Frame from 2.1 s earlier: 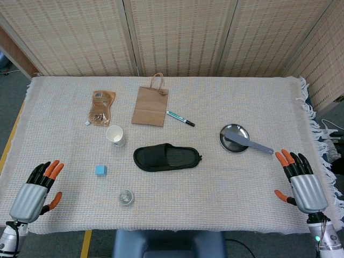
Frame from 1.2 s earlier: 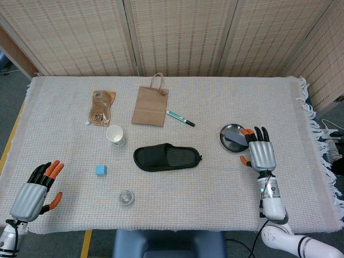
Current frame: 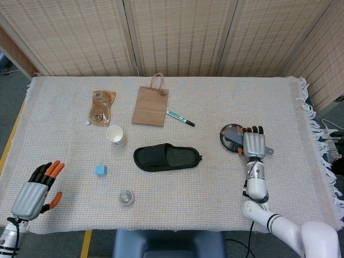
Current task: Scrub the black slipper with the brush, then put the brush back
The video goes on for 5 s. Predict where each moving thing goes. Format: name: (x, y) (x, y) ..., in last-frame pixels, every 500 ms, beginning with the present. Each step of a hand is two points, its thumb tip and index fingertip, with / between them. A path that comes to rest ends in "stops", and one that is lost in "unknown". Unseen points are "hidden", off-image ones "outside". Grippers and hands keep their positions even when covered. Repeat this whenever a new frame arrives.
grey long-handled brush: (248, 142) (249, 145) (249, 145) (248, 146) (246, 145) (242, 143) (224, 144) (215, 145) (216, 145) (216, 147) (214, 148)
left robot hand: (61, 192)/(64, 163) (59, 192)/(62, 164) (59, 192)/(63, 165) (57, 191)/(63, 165) (57, 192)/(64, 166) (58, 192)/(65, 166) (78, 192)/(88, 168) (112, 190)/(125, 168) (145, 185)/(161, 166) (151, 182)/(166, 164) (153, 184)/(168, 166)
right robot hand: (239, 148)/(242, 128) (238, 149)/(239, 130) (237, 148)/(239, 131) (237, 147)/(238, 132) (235, 146)/(236, 133) (231, 145)/(232, 132) (214, 148)/(211, 134) (205, 151)/(200, 135) (206, 151)/(200, 135) (206, 153)/(199, 138) (205, 155)/(197, 141)

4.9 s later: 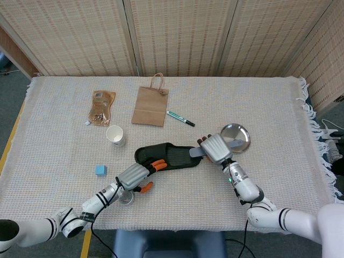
grey long-handled brush: (216, 148) (208, 149) (211, 148) (209, 149) (203, 153) (206, 152) (206, 152) (216, 144) (240, 137) (251, 140) (249, 142)
black slipper: (168, 156) (174, 159) (174, 159) (175, 159) (175, 159) stops
left robot hand: (152, 183)/(167, 164) (159, 188)/(174, 170) (159, 188)/(174, 171) (160, 188)/(175, 171) (160, 188)/(176, 171) (161, 189)/(177, 172) (162, 189)/(178, 171) (157, 185)/(172, 166) (130, 182)/(142, 160) (105, 182)/(113, 158) (107, 181)/(114, 158)
right robot hand: (206, 155)/(198, 141) (198, 155)/(190, 143) (200, 154)/(192, 142) (199, 156)/(191, 144) (193, 160)/(185, 148) (196, 159)/(187, 147) (196, 159)/(188, 147) (206, 151)/(199, 137) (229, 143)/(225, 127) (240, 146)/(237, 130) (239, 147)/(234, 130)

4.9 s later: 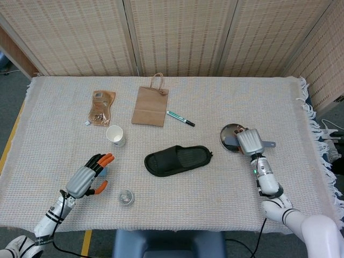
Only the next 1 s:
left robot hand: (106, 181)/(114, 157) (109, 182)/(116, 158) (80, 184)/(85, 159)
right robot hand: (239, 147)/(235, 132) (239, 146)/(231, 124) (256, 164)/(251, 135)

